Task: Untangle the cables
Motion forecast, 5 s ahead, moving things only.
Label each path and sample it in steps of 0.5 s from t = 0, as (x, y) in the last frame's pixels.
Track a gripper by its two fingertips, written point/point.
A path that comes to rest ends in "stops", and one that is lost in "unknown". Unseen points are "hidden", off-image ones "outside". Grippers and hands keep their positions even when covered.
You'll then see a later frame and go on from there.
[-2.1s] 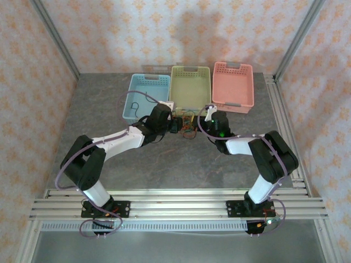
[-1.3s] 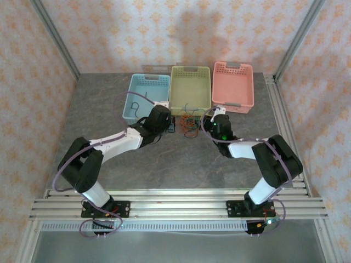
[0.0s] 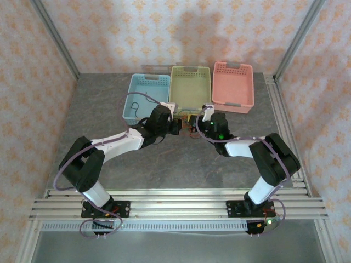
green cable: (188, 117) (189, 117) (191, 116) (192, 114) (192, 109) (197, 114) (210, 105) (223, 85) (226, 79) (222, 85) (222, 85)
robot's left gripper: (180, 122)/(181, 122) (179, 122)/(179, 122) (173, 120)/(173, 120) (173, 120)/(173, 120) (173, 121)/(178, 121) stops
robot's right gripper: (190, 116)/(190, 116) (195, 117)/(195, 117) (202, 116)/(202, 116) (203, 116)/(203, 116) (201, 111)/(201, 111) (210, 108)/(210, 108) (223, 104)/(223, 104) (240, 82)/(240, 82) (237, 80)/(244, 84) (221, 93)/(228, 96) (197, 120)/(203, 121)

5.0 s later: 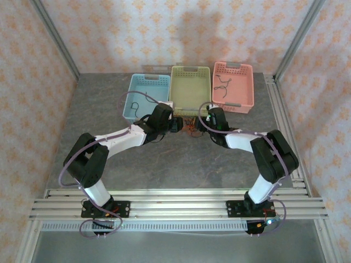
robot's right gripper: (197, 120)/(203, 121) (197, 121)/(202, 122) (195, 122)/(198, 123) (196, 123)/(196, 123) (198, 119)/(198, 119) (197, 120)/(204, 121) (196, 124)/(196, 124) (198, 122)/(198, 122) (198, 120)/(198, 120) (198, 120)/(198, 120) (203, 119)/(206, 119)

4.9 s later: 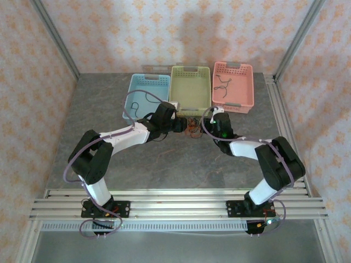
robot's left gripper: (177, 122)/(185, 123) (177, 122)/(185, 123) (177, 122)/(185, 122) (178, 122)/(186, 122) (178, 122)/(186, 122) (179, 122)/(188, 122) (182, 124)/(191, 125) (181, 128)/(190, 129) (184, 124)/(192, 124) (186, 126)/(192, 127) (186, 127)/(192, 128)
robot's right gripper: (203, 119)/(204, 120) (198, 119)/(205, 120) (195, 124)/(196, 124) (198, 122)/(198, 122) (199, 119)/(199, 119) stops

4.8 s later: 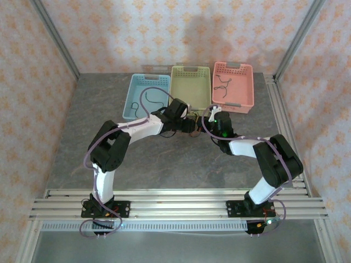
long black cable: (195, 123) (195, 123) (197, 123) (201, 123) (205, 124) (209, 124) (219, 115) (228, 107) (255, 121) (260, 130) (229, 132)
long orange cable: (192, 127) (192, 127) (192, 127) (192, 126) (187, 125) (181, 125) stops
short orange cable: (194, 129) (194, 129) (194, 129) (195, 128) (190, 127) (185, 126) (187, 125) stops
robot's left gripper: (186, 126)/(193, 127) (189, 128)/(189, 128) (188, 128)/(188, 128) (186, 127)/(186, 127) (175, 125)/(175, 125) (169, 124)/(169, 124) stops
robot's right gripper: (198, 118)/(198, 118) (198, 118)/(198, 118) (200, 118)/(200, 118) (209, 115)/(209, 115) (216, 117)/(216, 117) (227, 119)/(227, 119) (231, 116)/(231, 116) (253, 96)/(253, 97) (275, 103)/(275, 103) (285, 118)/(285, 118) (245, 114)/(245, 114)

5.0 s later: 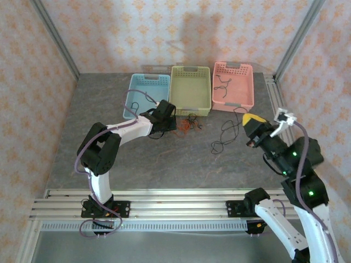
long black cable: (229, 132) (213, 112) (199, 95) (179, 93) (158, 93) (150, 94) stops
robot's right gripper: (245, 114)/(245, 114) (225, 101)/(225, 101) (209, 86)/(209, 86) (184, 68)/(184, 68) (154, 76)/(155, 78) (172, 87)/(176, 89) (199, 109)/(204, 110) (188, 122)/(193, 122) (190, 118)/(195, 119) (191, 120)/(194, 120) (193, 121)/(194, 121)

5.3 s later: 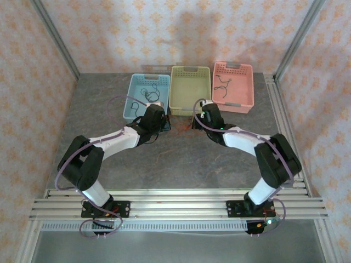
long orange cable: (178, 125) (179, 125) (183, 126) (186, 127) (179, 123) (159, 115) (130, 109) (66, 98) (110, 112) (142, 81) (177, 61)
short orange cable: (190, 125) (196, 127) (209, 130) (217, 133) (214, 133) (208, 132) (202, 133) (207, 134) stops
short black cable: (196, 122) (200, 125) (212, 127) (222, 129) (219, 129) (213, 127) (212, 127) (217, 130) stops
robot's left gripper: (167, 120)/(167, 120) (167, 121)/(167, 121) (167, 122)/(167, 122) (166, 122)/(166, 122) (169, 118)/(169, 118) (136, 95)/(136, 95) (90, 96)/(90, 96) (53, 96)/(53, 96) (99, 85)/(99, 85) (141, 54)/(141, 54) (171, 41)/(171, 41)
robot's right gripper: (196, 117)/(196, 117) (204, 125)/(204, 125) (226, 122)/(226, 122) (231, 122)/(231, 122) stops

